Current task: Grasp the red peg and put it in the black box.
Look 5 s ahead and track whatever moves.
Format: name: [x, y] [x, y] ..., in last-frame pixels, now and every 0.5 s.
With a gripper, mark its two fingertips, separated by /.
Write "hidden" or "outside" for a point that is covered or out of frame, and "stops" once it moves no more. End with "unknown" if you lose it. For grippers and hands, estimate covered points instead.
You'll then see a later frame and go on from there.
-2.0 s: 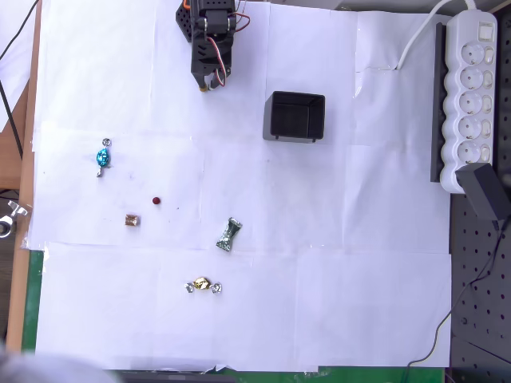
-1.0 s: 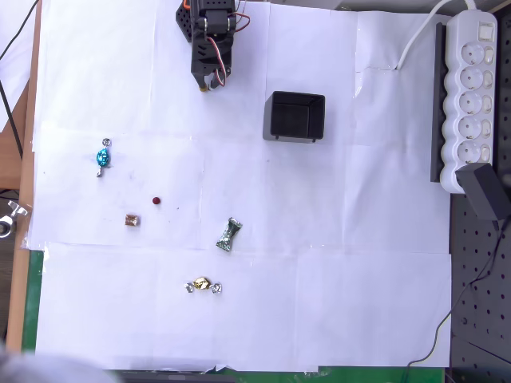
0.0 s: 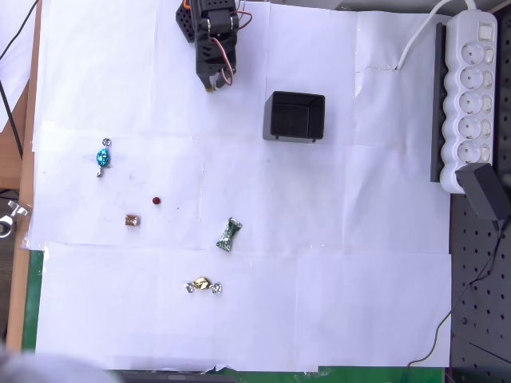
black robot gripper: [210, 90]/[217, 88] [202, 105]/[210, 103] [204, 129]/[211, 128] [183, 150]/[190, 151] [174, 158]/[181, 158] [167, 164]/[173, 165] [152, 172]/[161, 174] [148, 180]/[171, 189] [146, 185]/[183, 194] [143, 195]/[183, 203] [141, 199]/[181, 208]

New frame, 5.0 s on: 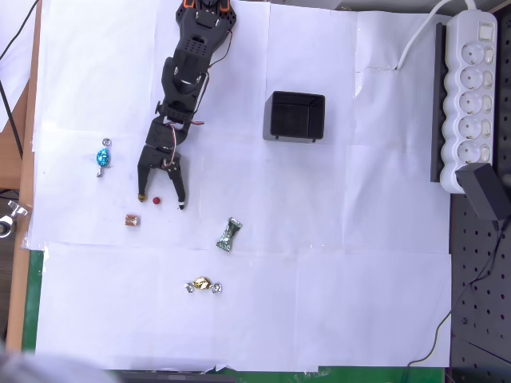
small red peg: [157, 200] [157, 200] [157, 200] [154, 200] [151, 200] [150, 199] [161, 201] [208, 148] [268, 132] [298, 117] [303, 117]
black robot gripper: [141, 199]/[181, 208] [143, 199]/[184, 207] [143, 199]/[180, 207] [143, 198]/[170, 205] [144, 198]/[161, 203] [145, 199]/[154, 202] [155, 202]/[166, 203] [203, 147]/[214, 148] [261, 132]/[274, 129] [291, 117]/[304, 113] [292, 123]/[305, 118]

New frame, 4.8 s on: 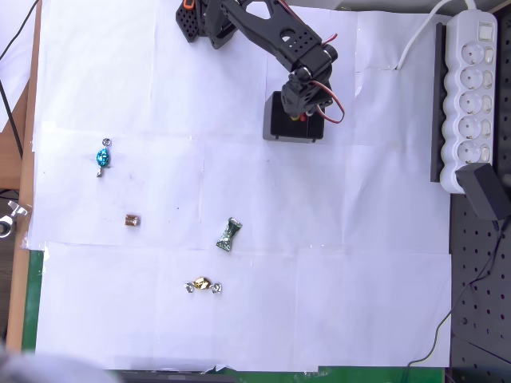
small red peg: [303, 117] hidden hidden hidden hidden [277, 132] stops
black robot gripper: [295, 119]/[308, 114] [287, 129]/[300, 124] [279, 140]/[292, 133] [257, 128]/[269, 122] [232, 110]/[242, 107] [206, 93]/[215, 91] stops

